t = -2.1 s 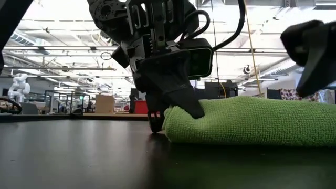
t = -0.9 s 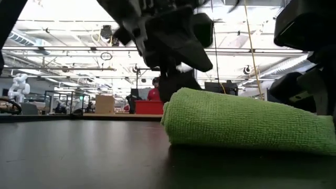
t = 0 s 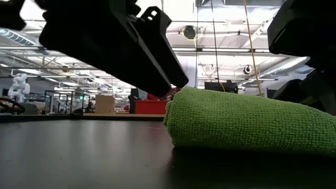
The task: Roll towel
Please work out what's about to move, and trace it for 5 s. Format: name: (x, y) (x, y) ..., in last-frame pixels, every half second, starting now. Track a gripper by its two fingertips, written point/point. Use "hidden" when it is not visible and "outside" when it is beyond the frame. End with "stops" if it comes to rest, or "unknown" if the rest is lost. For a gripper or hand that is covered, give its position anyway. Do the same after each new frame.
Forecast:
green towel: (257, 123) (257, 123) (257, 123) (257, 128) (257, 129) (268, 123) (270, 120) (264, 122) (261, 125) (259, 126) (260, 122)
left gripper: (166, 94)/(184, 86) (172, 102)/(191, 86) (177, 109)/(197, 87) (170, 152)/(191, 111) (192, 146)/(193, 125) (206, 129)/(197, 124) (209, 118)/(198, 123) (204, 118)/(194, 125) (202, 122)/(194, 126) (204, 116)/(198, 121) (213, 67)/(207, 83)
right gripper: (335, 150)/(327, 129) (335, 150)/(327, 129) (335, 150)/(327, 129) (335, 150)/(327, 129) (335, 150)/(324, 129) outside outside (335, 131)/(308, 113) (334, 137)/(310, 118) (332, 145)/(314, 125) (327, 150)/(318, 128)

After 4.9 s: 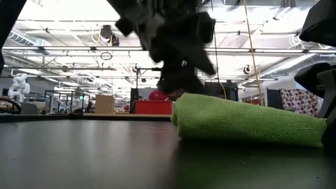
green towel: (256, 122) (273, 123) (274, 123) (276, 126) (276, 126) (276, 121) (275, 118) (269, 122) (265, 123) (266, 122) (286, 120)
left gripper: (213, 74)/(207, 96) (214, 41)/(208, 35) (209, 83)/(221, 74) (204, 124)/(220, 107) (204, 132)/(212, 118) (206, 120)/(206, 117) (207, 112)/(199, 117) (201, 122)/(193, 123) (201, 120)/(193, 123) (209, 106)/(204, 119) (219, 64)/(219, 93)
right gripper: (327, 150)/(318, 128) outside outside outside outside outside outside (335, 120)/(315, 105) (327, 132)/(297, 111) (321, 142)/(312, 123) outside

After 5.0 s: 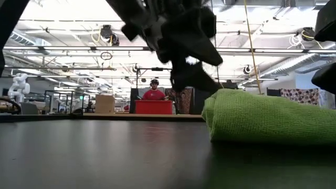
green towel: (286, 120) (289, 117) (291, 118) (291, 119) (288, 116) (273, 116) (269, 118) (256, 123) (250, 121) (254, 120) (257, 123)
left gripper: (219, 64)/(219, 93) (216, 86)/(227, 90) (211, 120)/(227, 100) (219, 141)/(225, 117) (220, 132)/(215, 117) (195, 123)/(188, 124) (198, 116)/(191, 124) (191, 115)/(186, 126) (195, 82)/(193, 100) (194, 61)/(205, 75) (180, 105)/(201, 99)
right gripper: outside outside outside outside outside outside (335, 109)/(310, 91) (332, 143)/(299, 115) (312, 144)/(303, 121) (324, 144)/(317, 122) (335, 144)/(328, 123)

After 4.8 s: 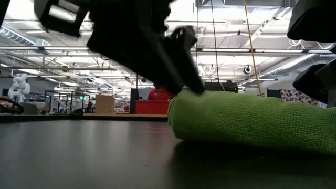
green towel: (256, 121) (258, 125) (259, 128) (258, 120) (246, 117) (238, 117) (233, 119) (225, 121) (220, 115) (205, 116) (195, 116)
left gripper: (178, 93)/(201, 93) (182, 123)/(201, 107) (190, 146)/(201, 120) (191, 132)/(188, 123) (190, 124)/(181, 124) (189, 124)/(180, 123) (188, 123)/(179, 124) (188, 115)/(180, 119) (191, 85)/(182, 94) (174, 76)/(165, 80) (172, 28)/(165, 25)
right gripper: (335, 144)/(328, 123) (335, 143)/(327, 122) (333, 142)/(326, 122) (335, 125)/(331, 105) (323, 83)/(312, 78) (302, 70)/(280, 73) (275, 96)/(257, 94) (251, 123)/(243, 116) (247, 127)/(240, 120) (232, 119)/(226, 114) (232, 72)/(224, 72)

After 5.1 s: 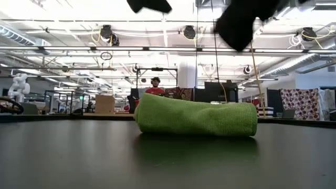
left gripper: (169, 11)/(162, 8) (131, 42)/(128, 36) (93, 72)/(94, 63) (83, 87)/(85, 80) (82, 90)/(84, 84) stops
right gripper: (240, 50)/(234, 46) (258, 45)/(259, 37) (276, 39)/(283, 27) (279, 45)/(288, 36) (278, 47)/(287, 39) stops

